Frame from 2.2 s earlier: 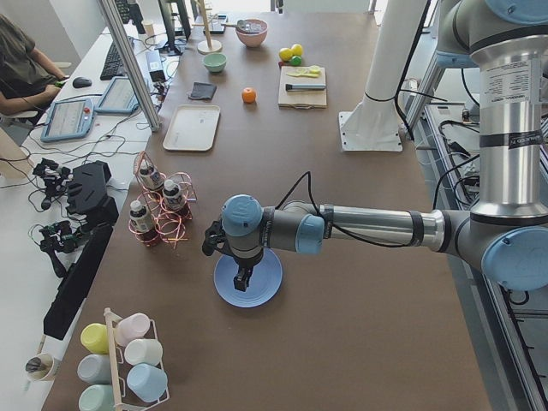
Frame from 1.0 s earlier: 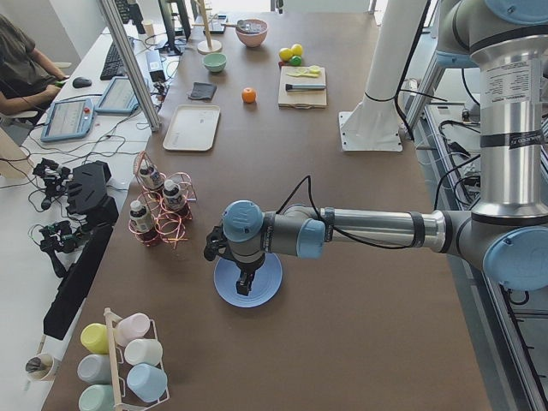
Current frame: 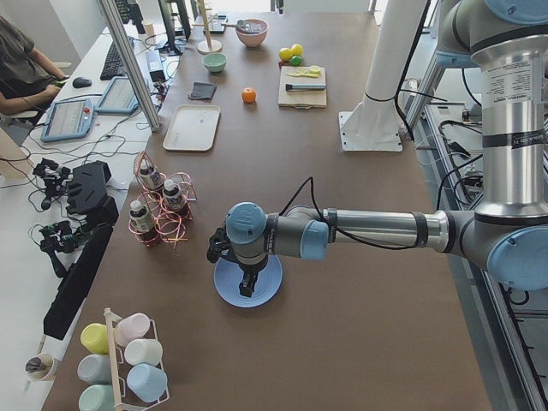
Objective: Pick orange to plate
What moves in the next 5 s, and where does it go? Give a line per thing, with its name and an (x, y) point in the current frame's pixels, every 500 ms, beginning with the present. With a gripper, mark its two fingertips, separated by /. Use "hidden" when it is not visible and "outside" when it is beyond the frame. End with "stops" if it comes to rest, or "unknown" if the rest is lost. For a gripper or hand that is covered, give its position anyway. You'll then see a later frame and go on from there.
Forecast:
blue plate: (248, 277) (248, 277) (248, 277) (248, 277) (248, 277) (248, 277) (248, 276) (248, 275) (247, 259) (246, 240) (245, 222)
robot's left gripper: (251, 289)/(260, 260) (251, 289)/(260, 260) (251, 290)/(261, 261) (253, 291)/(262, 262) (254, 295)/(263, 266) (245, 315)/(253, 285) (236, 327)/(244, 298) (234, 322)/(242, 295) (237, 317)/(244, 295) (239, 304)/(240, 301) (236, 259)/(236, 258)
robot's right gripper: (280, 12)/(277, 6) (280, 12)/(277, 7) (280, 12)/(277, 7) (280, 12)/(277, 7) (279, 13)/(276, 7) (279, 15)/(276, 9) (280, 16)/(276, 11) (281, 18)/(277, 13) (281, 18)/(278, 13) (280, 17)/(276, 12) (270, 20)/(266, 15)

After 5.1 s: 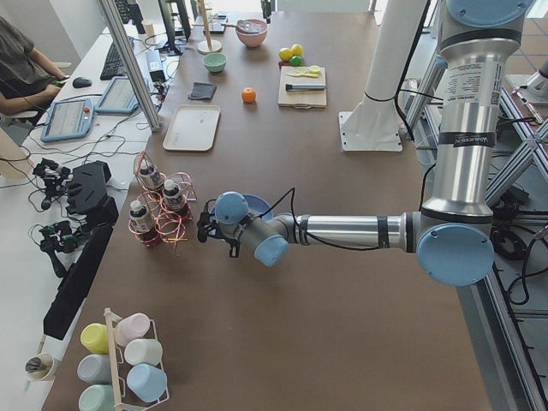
blue plate: (245, 219) (255, 167) (264, 138) (276, 124) (283, 124) stops
orange fruit: (248, 95) (248, 95) (248, 95) (248, 95) (248, 95) (248, 95) (250, 93) (252, 90) (255, 88) (269, 101) (283, 114)
robot's left gripper: (236, 250)/(237, 249) (253, 191)/(253, 190) (270, 150)/(270, 149) (285, 139)/(285, 139) (289, 141)/(289, 140) (289, 141)/(289, 141) (289, 143)/(288, 138) (287, 144)/(283, 127) (270, 144)/(266, 126) (250, 167)/(249, 147) (248, 172)/(248, 152)
robot's right gripper: (268, 21)/(265, 16) (259, 37)/(256, 32) (256, 58)/(253, 51) (252, 78)/(250, 70) (249, 88)/(247, 79) (248, 93)/(247, 83) (247, 96)/(245, 88) (245, 93)/(243, 86) (253, 87)/(252, 81) (280, 108)/(279, 101) (287, 119)/(286, 110)

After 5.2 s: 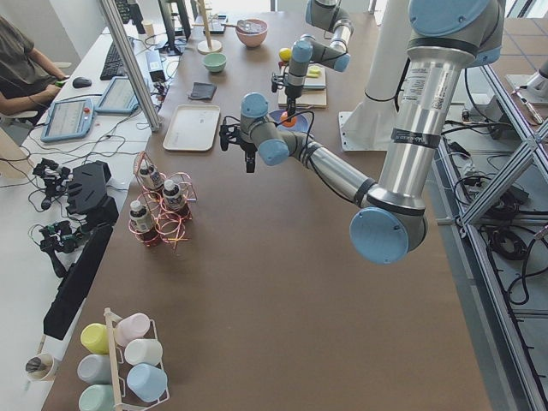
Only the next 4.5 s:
robot's left gripper: (249, 172)/(248, 152) (249, 173)/(249, 152) (249, 172)/(249, 152) (246, 183)/(247, 162) (232, 230)/(239, 207) (230, 272)/(241, 245) (233, 275)/(244, 248) stops
robot's right gripper: (286, 121)/(286, 112) (285, 122)/(285, 113) (283, 118)/(283, 107) (260, 80)/(260, 70) (257, 35)/(253, 27) (270, 11)/(267, 4) (275, 7)/(272, 0) stops

